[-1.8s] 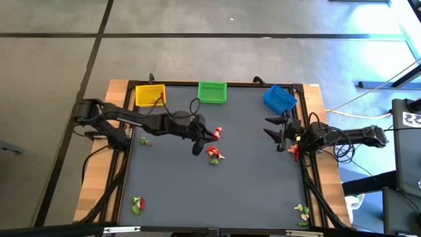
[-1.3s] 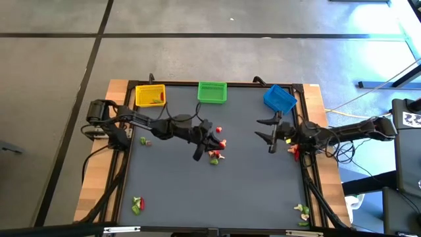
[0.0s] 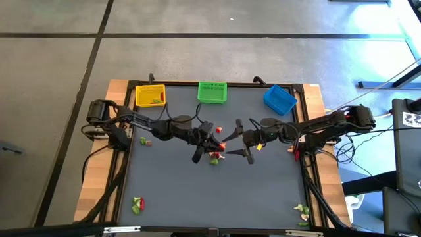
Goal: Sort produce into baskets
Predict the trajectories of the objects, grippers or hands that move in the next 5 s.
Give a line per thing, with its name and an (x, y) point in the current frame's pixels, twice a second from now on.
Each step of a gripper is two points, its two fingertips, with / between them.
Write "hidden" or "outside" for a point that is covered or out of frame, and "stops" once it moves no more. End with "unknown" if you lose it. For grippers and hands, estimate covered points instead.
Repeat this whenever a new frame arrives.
red and white toy mushroom: (222, 146) (222, 147) (221, 148) (229, 135) (242, 113) (253, 95) hidden hidden hidden hidden (270, 99)
robot's left gripper: (224, 149)/(223, 150) (224, 149)/(223, 151) (223, 151)/(222, 152) (220, 142)/(219, 148) (209, 123)/(211, 129) (203, 119)/(206, 125) stops
robot's right gripper: (225, 153)/(222, 142) (224, 153)/(222, 145) (222, 150)/(222, 150) (223, 141)/(223, 141) (236, 114)/(236, 114) (261, 93)/(261, 92) (273, 94)/(273, 93) (271, 97)/(276, 93) (255, 99)/(260, 93) (239, 112)/(244, 102) (230, 130)/(231, 118)

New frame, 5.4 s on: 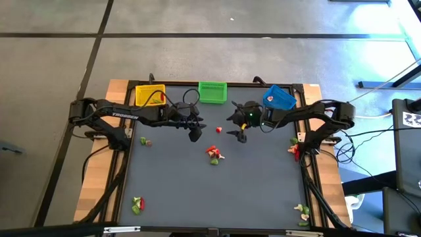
robot's right gripper: (226, 132)/(227, 120) (222, 131)/(222, 119) (219, 132)/(220, 123) (217, 131)/(218, 122) (216, 134)/(217, 125) (215, 133)/(215, 129) (220, 130)/(220, 129) (240, 116)/(240, 114) (264, 93)/(265, 92) (272, 94)/(274, 93) (268, 96)/(273, 91)

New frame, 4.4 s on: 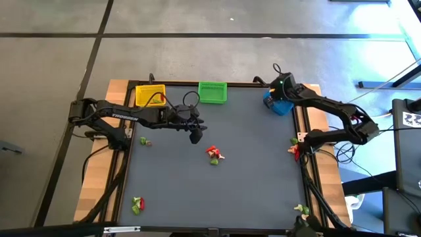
robot's left gripper: (204, 122)/(207, 128) (204, 123)/(207, 128) (207, 130)/(208, 136) (204, 140)/(206, 146) (178, 136)/(181, 142) (167, 132)/(172, 140) (152, 137)/(157, 145) (148, 140)/(153, 146) (148, 140)/(152, 146) (150, 140)/(154, 146) (145, 142)/(149, 148)
robot's right gripper: (272, 93)/(273, 92) (270, 95)/(275, 92) (249, 110)/(251, 103) (243, 131)/(242, 123) (242, 136)/(241, 128) (243, 137)/(242, 129) stops

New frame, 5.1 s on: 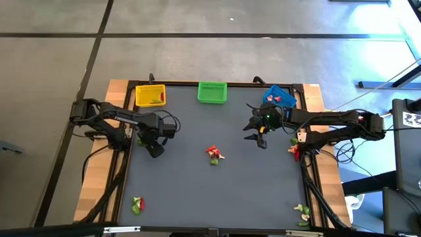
brown toy mushroom: hidden hidden hidden hidden hidden (185, 107) (201, 115) (215, 129) (221, 136) stops
robot's left gripper: (145, 142)/(149, 148) (149, 143)/(152, 147) (150, 143)/(151, 145) (158, 132)/(159, 134) (160, 115)/(162, 116) (183, 107)/(184, 108) (205, 115)/(206, 117) (220, 132)/(220, 134) (224, 137)/(224, 139) stops
robot's right gripper: (244, 139)/(243, 131) (244, 139)/(243, 131) (244, 138)/(243, 131) (244, 138)/(243, 130) (243, 133)/(244, 123) (242, 133)/(243, 121) (233, 133)/(232, 119) (230, 141)/(229, 127) (223, 145)/(222, 131) (218, 142)/(217, 133) (218, 139)/(217, 136)

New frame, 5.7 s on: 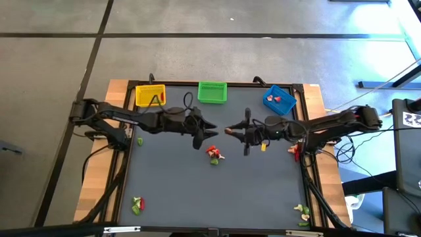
brown toy mushroom: (228, 131) hidden hidden hidden hidden hidden (275, 102) stops
robot's right gripper: (226, 130)/(226, 127) (253, 105)/(255, 102) (268, 95)/(270, 94) (272, 98)/(274, 97) (271, 100)/(276, 96) (243, 112)/(244, 106) (237, 142)/(235, 133) (230, 153)/(228, 145) (225, 156)/(223, 148) (221, 160)/(220, 154) (220, 159)/(220, 158)

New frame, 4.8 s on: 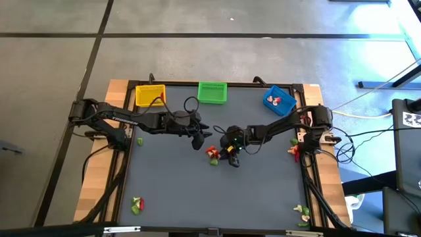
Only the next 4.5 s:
dark red toy mushroom: (220, 156) (222, 155) (235, 140) hidden hidden hidden hidden (270, 101) stops
robot's left gripper: (209, 128)/(212, 134) (209, 128)/(212, 134) (209, 125)/(212, 132) (209, 124)/(212, 131) (208, 124)/(212, 131) (209, 124)/(212, 131) (208, 125)/(211, 131) (208, 131)/(210, 138) (206, 134)/(209, 140) (186, 134)/(189, 139)
robot's right gripper: (220, 160)/(219, 157) (223, 156)/(223, 156) (237, 139)/(237, 138) (261, 107)/(261, 106) (274, 95)/(275, 94) (273, 98)/(275, 96) (265, 100)/(270, 95) (246, 124)/(248, 116) (241, 147)/(240, 139) (241, 148)/(241, 140)

